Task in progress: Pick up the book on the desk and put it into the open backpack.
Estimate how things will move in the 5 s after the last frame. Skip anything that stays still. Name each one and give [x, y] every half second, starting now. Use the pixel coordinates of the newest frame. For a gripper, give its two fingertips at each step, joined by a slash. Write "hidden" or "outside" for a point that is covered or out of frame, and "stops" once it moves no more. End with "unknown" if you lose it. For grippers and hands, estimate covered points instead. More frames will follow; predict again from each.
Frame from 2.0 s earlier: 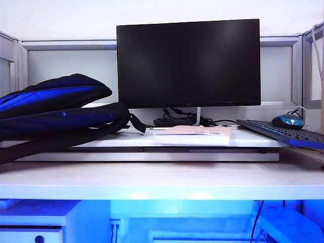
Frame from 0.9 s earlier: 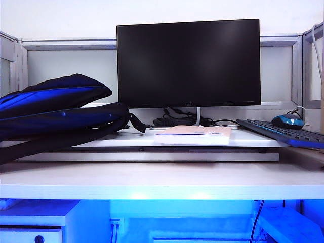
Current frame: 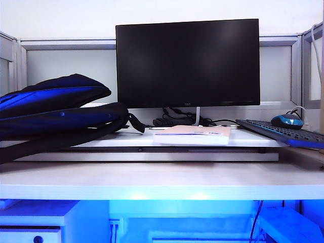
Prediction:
pink paperback book: [193, 135] [193, 135] [193, 135] [193, 135] [193, 135] [192, 133] [188, 127] [184, 121] [180, 113] [174, 103] [154, 69]
robot's left gripper: outside [3, 41]/outside [3, 63]/[13, 14] [6, 73]/[17, 26] [7, 75]/[18, 27] [7, 75]/[18, 27] [13, 77]/[25, 31] [33, 80]/[43, 40] [42, 94]/[52, 58] [54, 109]/[64, 80] [64, 80]/[65, 79]
robot's right gripper: outside [255, 41]/[262, 82] [230, 101]/[237, 137] [226, 117]/[236, 150] [213, 120]/[221, 147] [221, 133]/[223, 138] [214, 119]/[215, 124] [209, 108]/[210, 113] [201, 90]/[201, 95] [196, 83]/[197, 88] [178, 42]/[178, 47]

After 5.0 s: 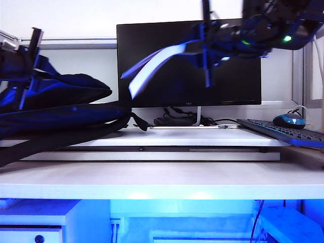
pink paperback book: [152, 66] [146, 61] [128, 86] [118, 97] [103, 82] [98, 88] [92, 105] [100, 119] stops
black backpack: [59, 112] [65, 106] [65, 97] [63, 90] [66, 95] [68, 104] [68, 114] [67, 117] [68, 115] [71, 105] [68, 118]
robot's left gripper: [67, 79]/[68, 77] [84, 54]/[84, 52] [79, 35]/[79, 33] [84, 19]/[83, 17] [96, 31]/[96, 29] [100, 39]/[100, 37] [100, 81]/[101, 80] [94, 104]/[110, 81] [102, 92]/[114, 64] [106, 30]/outside outside
robot's right gripper: [174, 45]/[175, 50] [166, 40]/[166, 45] [146, 75]/[147, 79] [137, 87]/[138, 92] [117, 51]/[118, 56] [113, 73]/[114, 78] [111, 103]/[113, 108] [114, 104]/[129, 133] [130, 107]/[142, 124] [136, 100]/[147, 116] [171, 68]/[184, 80]

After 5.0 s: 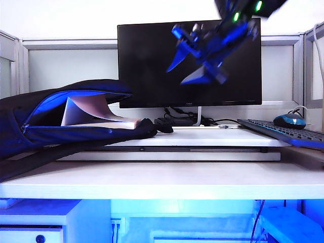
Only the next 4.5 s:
robot's right gripper: [170, 69]/[183, 81] [211, 4]/[225, 10] outside outside outside outside outside outside outside outside

